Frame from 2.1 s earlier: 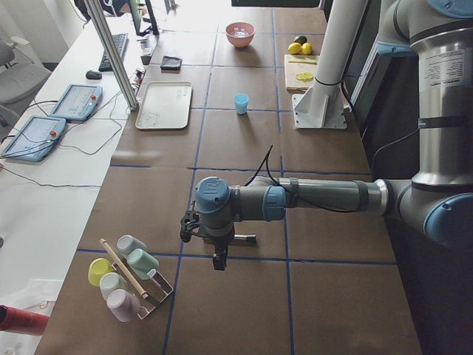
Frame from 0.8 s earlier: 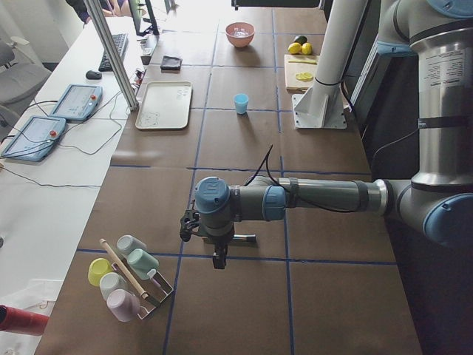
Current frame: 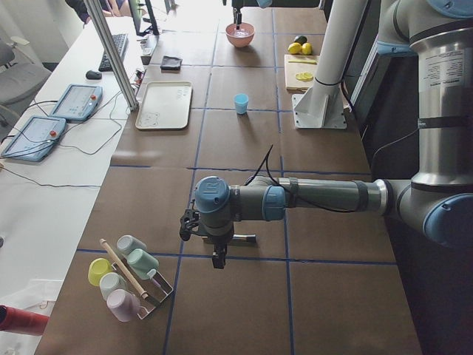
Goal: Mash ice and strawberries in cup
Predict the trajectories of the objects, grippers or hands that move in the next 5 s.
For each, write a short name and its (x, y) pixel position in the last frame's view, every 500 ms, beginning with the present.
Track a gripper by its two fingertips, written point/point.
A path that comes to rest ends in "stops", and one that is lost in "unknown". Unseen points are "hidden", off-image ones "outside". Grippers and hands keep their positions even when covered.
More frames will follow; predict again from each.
clear ice cube: (242, 35) (242, 35) (242, 35) (242, 35) (242, 35) (241, 35) (238, 32) (236, 30) (233, 39) (229, 56) (235, 74)
robot's right gripper: (237, 29)/(235, 23) (239, 33)/(236, 27) (240, 34)/(237, 29) (241, 36)/(238, 31) (242, 37)/(239, 32) (242, 36)/(241, 33) (242, 35)/(241, 34) (238, 30)/(238, 29) (228, 35)/(228, 34) (227, 55)/(227, 54) (237, 78)/(237, 76)

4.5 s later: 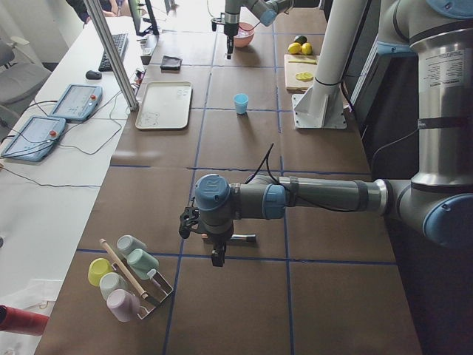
clear ice cube: (229, 58) (236, 76) (242, 93) hidden hidden hidden hidden hidden hidden hidden hidden
robot's right gripper: (228, 58)/(228, 56) (238, 80)/(238, 78) (241, 94)/(241, 91) (242, 96)/(243, 94) (243, 98)/(244, 88) (236, 78)/(236, 68) (231, 42)/(228, 34) (240, 30)/(235, 22) (242, 33)/(238, 26) stops

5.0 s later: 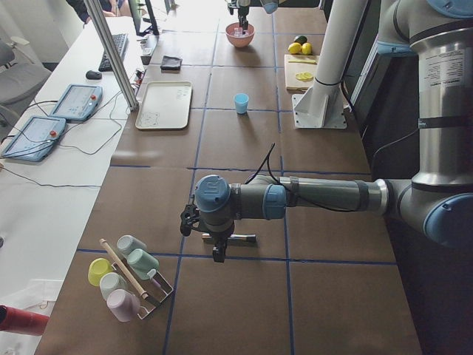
clear ice cube: (244, 33) (244, 33) (243, 32) (236, 40) (231, 50) (236, 72) (241, 89) hidden hidden hidden hidden
robot's right gripper: (244, 33)/(240, 27) (244, 33)/(242, 29) (243, 32)/(242, 30) (237, 31)/(236, 30) (229, 52)/(229, 50) (235, 74)/(235, 71) (241, 91)/(241, 89) (242, 94)/(242, 91) (242, 96)/(243, 88) (236, 88)/(236, 78) (224, 59)/(222, 50)

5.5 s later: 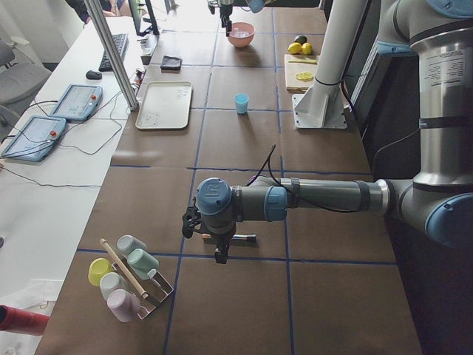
clear ice cube: (239, 33) (239, 33) (239, 33) (239, 33) (238, 33) (233, 34) (229, 35) (225, 37) (229, 55) (233, 72) (236, 88)
robot's right gripper: (227, 35)/(223, 27) (237, 30)/(232, 23) (238, 31)/(235, 24) (238, 31)/(236, 25) (238, 32)/(236, 27) (238, 31)/(237, 29) (235, 30)/(234, 28) (224, 38)/(223, 36) (223, 60)/(222, 58) (231, 75)/(231, 73) (236, 89)/(236, 87)

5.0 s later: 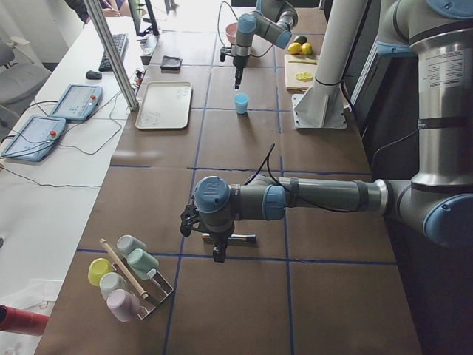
robot's left gripper: (223, 256)/(228, 230) (223, 256)/(228, 230) (223, 256)/(228, 230) (223, 255)/(227, 229) (217, 250)/(222, 224) (204, 241)/(212, 216) (196, 237)/(205, 212) (194, 227)/(203, 202) (204, 217)/(210, 195) (220, 211)/(223, 191) (232, 207)/(234, 189)
robot's right gripper: (236, 88)/(236, 86) (241, 95)/(241, 92) (241, 98)/(242, 91) (233, 92)/(235, 81) (216, 63)/(216, 54) (216, 30)/(213, 23) (231, 12)/(226, 6) (247, 5)/outside stops

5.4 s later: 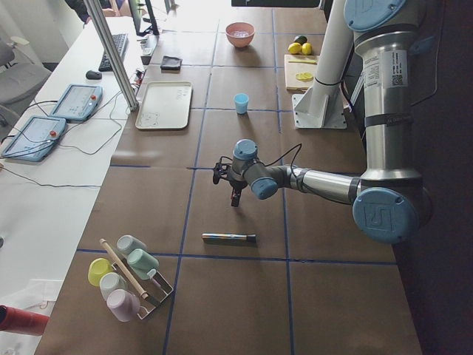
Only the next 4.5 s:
red strawberry: (234, 197) (234, 197) (234, 197) (234, 196) (228, 182) hidden hidden hidden hidden hidden
robot's left gripper: (235, 205)/(237, 188) (235, 202)/(237, 194) (235, 201)/(236, 195) (235, 199)/(236, 193) (229, 186)/(230, 181) (219, 149)/(220, 144) (234, 113)/(234, 109) (244, 103)/(243, 98) (242, 97)/(242, 93) (242, 99)/(241, 89)

